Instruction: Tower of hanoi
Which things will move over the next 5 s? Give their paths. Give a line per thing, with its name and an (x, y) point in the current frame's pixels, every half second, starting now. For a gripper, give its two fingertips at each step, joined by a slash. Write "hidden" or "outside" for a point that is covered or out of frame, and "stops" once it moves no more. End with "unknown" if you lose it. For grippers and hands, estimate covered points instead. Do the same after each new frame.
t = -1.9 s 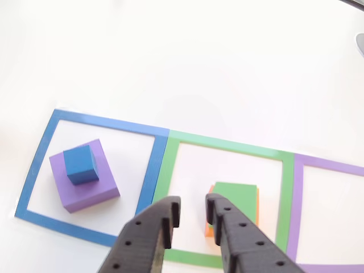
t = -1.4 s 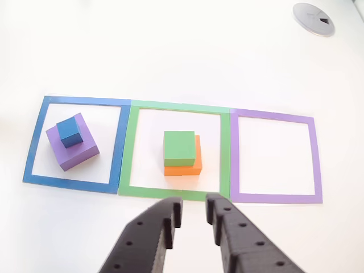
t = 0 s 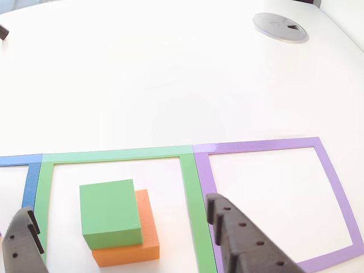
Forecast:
green cube: (110, 214) (133, 212) (135, 217) (153, 211) (158, 207) (166, 206) stops
orange block: (124, 229) (144, 230) (147, 240) (164, 233) (169, 229) (174, 229) (164, 249) (142, 214) (105, 176) (59, 176) (9, 238)
black robot gripper: (28, 208)/(210, 196) (28, 208)/(210, 196) (28, 208)/(210, 196) (28, 208)/(210, 196) (74, 199)/(210, 196) (115, 196)/(211, 196) (122, 196)/(211, 196) stops

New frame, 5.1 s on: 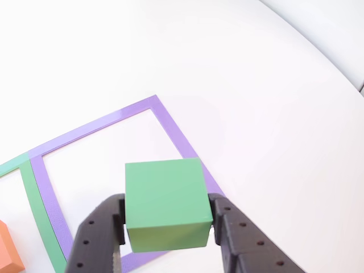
green cube: (168, 205) (168, 205) (168, 205) (168, 205) (166, 208) (214, 207) (270, 185) (309, 202) (329, 229) hidden hidden
small blue cube: hidden hidden hidden hidden hidden hidden (31, 172) (126, 140) (170, 151) (162, 156) (145, 181)
orange block: (0, 253) (0, 264) hidden hidden hidden (54, 245) (157, 189) (227, 182) (265, 205) (298, 229) (315, 259)
black robot gripper: (122, 196)/(211, 196) (122, 196)/(211, 196) (122, 196)/(211, 196) (122, 196)/(211, 196) (76, 198)/(210, 196) (148, 196)/(210, 196) (179, 198)/(210, 196) (179, 198)/(210, 196) (168, 198)/(210, 196) (111, 198)/(210, 196) (68, 200)/(210, 196)

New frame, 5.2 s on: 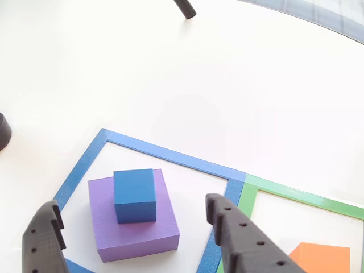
green cube: hidden hidden hidden hidden hidden hidden hidden hidden (277, 199) (217, 167) (183, 180)
small blue cube: (135, 196) (116, 196) (132, 211) (154, 204) (162, 209) (173, 208) (179, 209) stops
orange block: (317, 272) (336, 272) (354, 272) (359, 272) (362, 272) (362, 272) hidden hidden hidden (107, 181) (72, 210)
black robot gripper: (53, 202)/(210, 196) (47, 203)/(210, 196) (47, 203)/(210, 196) (53, 202)/(210, 196) (82, 198)/(210, 196) (129, 196)/(211, 196) (145, 196)/(211, 196) stops

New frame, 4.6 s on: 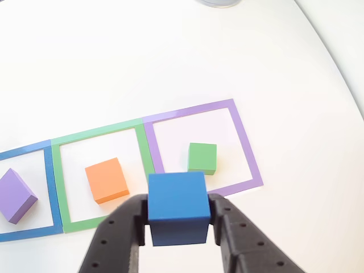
green cube: (202, 159) (178, 185) (154, 212) (156, 231) (170, 241) (177, 238) (181, 234) (181, 234) (197, 209) (212, 184) (238, 168)
small blue cube: (179, 209) (179, 209) (179, 209) (179, 209) (179, 209) (179, 209) (179, 209) (177, 207) (195, 191) (213, 175) (241, 160)
orange block: (107, 181) (64, 217) (20, 253) (2, 269) (0, 270) (0, 270) (0, 270) (0, 270) (38, 242) (75, 214) (113, 186)
black robot gripper: (145, 196)/(211, 196) (145, 196)/(211, 196) (145, 196)/(211, 196) (145, 196)/(211, 196) (145, 196)/(211, 196) (145, 196)/(211, 196) (145, 196)/(211, 196) (122, 196)/(211, 196) (146, 197)/(210, 196) (170, 198)/(210, 196) (164, 197)/(210, 196)

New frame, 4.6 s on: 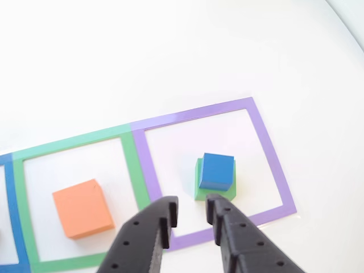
green cube: (216, 179) (244, 165) (272, 150) (300, 136) (309, 176) (320, 199) (333, 199) (347, 198) (358, 193) (363, 188) (354, 202)
small blue cube: (217, 172) (247, 158) (278, 143) (309, 129) (319, 162) (331, 180) (343, 177) (356, 174) (363, 171) (363, 168) (362, 183)
orange block: (83, 209) (120, 180) (158, 152) (195, 124) (162, 179) (142, 213) (140, 214) (138, 216) (144, 211) (155, 201) (157, 201)
black robot gripper: (175, 198)/(210, 196) (161, 197)/(210, 196) (147, 196)/(210, 196) (134, 196)/(210, 196) (58, 206)/(210, 196) (16, 211)/(210, 196) (23, 209)/(210, 196) (31, 207)/(210, 196) (51, 203)/(210, 196) (84, 198)/(211, 196) (99, 196)/(212, 196)

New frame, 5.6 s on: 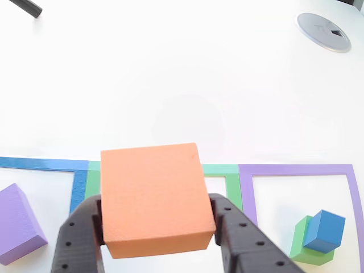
green cube: (312, 241) (308, 200) (320, 205) (348, 222) hidden hidden hidden hidden hidden hidden hidden
small blue cube: (324, 231) (317, 193) (328, 199) (352, 217) hidden hidden hidden hidden hidden hidden hidden
orange block: (157, 201) (157, 201) (157, 201) (157, 201) (157, 201) (157, 201) (157, 201) (157, 201) (157, 201) (157, 201) (154, 216)
black robot gripper: (99, 196)/(212, 196) (99, 196)/(212, 196) (99, 196)/(212, 196) (99, 196)/(212, 196) (99, 196)/(212, 196) (99, 196)/(212, 196) (99, 196)/(212, 196) (99, 196)/(212, 196) (99, 196)/(212, 196) (99, 196)/(212, 196) (68, 199)/(210, 196)

